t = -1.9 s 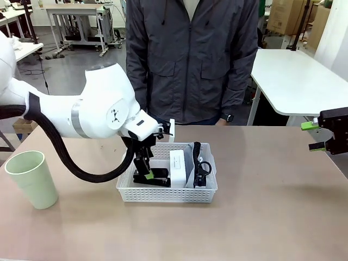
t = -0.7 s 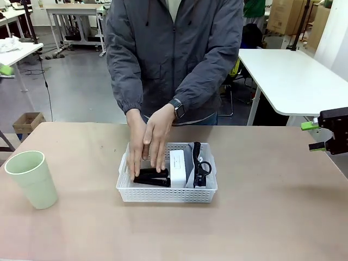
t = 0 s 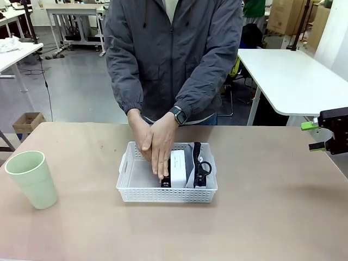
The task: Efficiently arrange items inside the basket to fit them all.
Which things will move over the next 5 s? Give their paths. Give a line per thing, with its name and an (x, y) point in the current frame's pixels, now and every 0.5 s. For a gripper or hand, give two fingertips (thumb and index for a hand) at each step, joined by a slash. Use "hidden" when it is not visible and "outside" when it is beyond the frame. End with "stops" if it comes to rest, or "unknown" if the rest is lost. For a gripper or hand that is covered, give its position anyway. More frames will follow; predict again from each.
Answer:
hand on the left: (152, 153)/(158, 169) (147, 118)/(152, 126) (142, 126)/(139, 133) (134, 132)/(130, 139) (133, 133)/(129, 140) (131, 133)/(128, 139) (133, 131)/(129, 137) (138, 130)/(134, 136) (144, 129)/(140, 136) (149, 128)/(145, 135) (154, 127)/(150, 134)
hand on the right: (144, 150)/(155, 173) (158, 110)/(153, 130) (192, 122)/(196, 129) (194, 127)/(197, 134) (194, 127)/(198, 134) (194, 128)/(197, 135) (194, 128)/(198, 135) (200, 128)/(203, 135) (206, 128)/(209, 135) (210, 128)/(213, 136) (214, 128)/(216, 136)
robot's left gripper: outside outside outside outside outside outside outside outside outside outside/(4, 191) outside/(20, 192)

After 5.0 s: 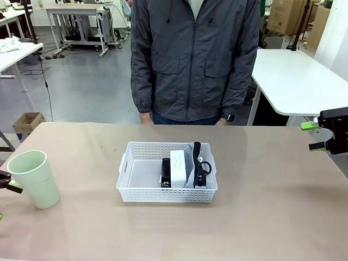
light green cup: (35, 179) (38, 178) (39, 177) (39, 177) (39, 178) (39, 183) (40, 186) (40, 187) (37, 182) (5, 159) (0, 146)
robot's left gripper: outside/(20, 192) (6, 212)/(25, 185) (20, 198)/(32, 174) (29, 203)/(42, 179) (39, 204)/(52, 180) (43, 207)/(57, 184) (42, 208)/(58, 185) (54, 199)/(57, 195) (48, 199)/(56, 186) (9, 180)/(21, 160) outside

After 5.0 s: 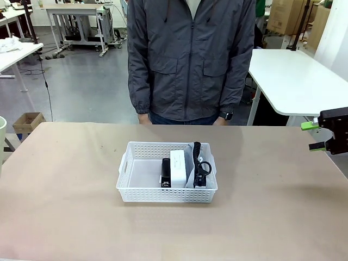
light green cup: (0, 146) (1, 148) (35, 148) (80, 145) (108, 149) (110, 146) (113, 150) (138, 156) (144, 157) (149, 158) (146, 161)
robot's left gripper: outside outside/(0, 152) (11, 173)/(22, 158) (87, 156)/(84, 151) (123, 157)/(108, 159) (121, 155)/(107, 157) (123, 164)/(104, 167) (155, 167)/(133, 167) (163, 166)/(140, 165) (161, 165)/(138, 165) (157, 170)/(134, 169)

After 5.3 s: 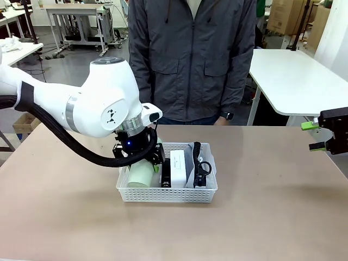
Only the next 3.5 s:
robot's left gripper: (156, 171)/(134, 170) (159, 170)/(134, 169) (160, 168)/(135, 167) (164, 158)/(138, 158) (83, 104)/(75, 121) (6, 105)/(24, 131) (23, 120)/(36, 145) (20, 120)/(34, 146)

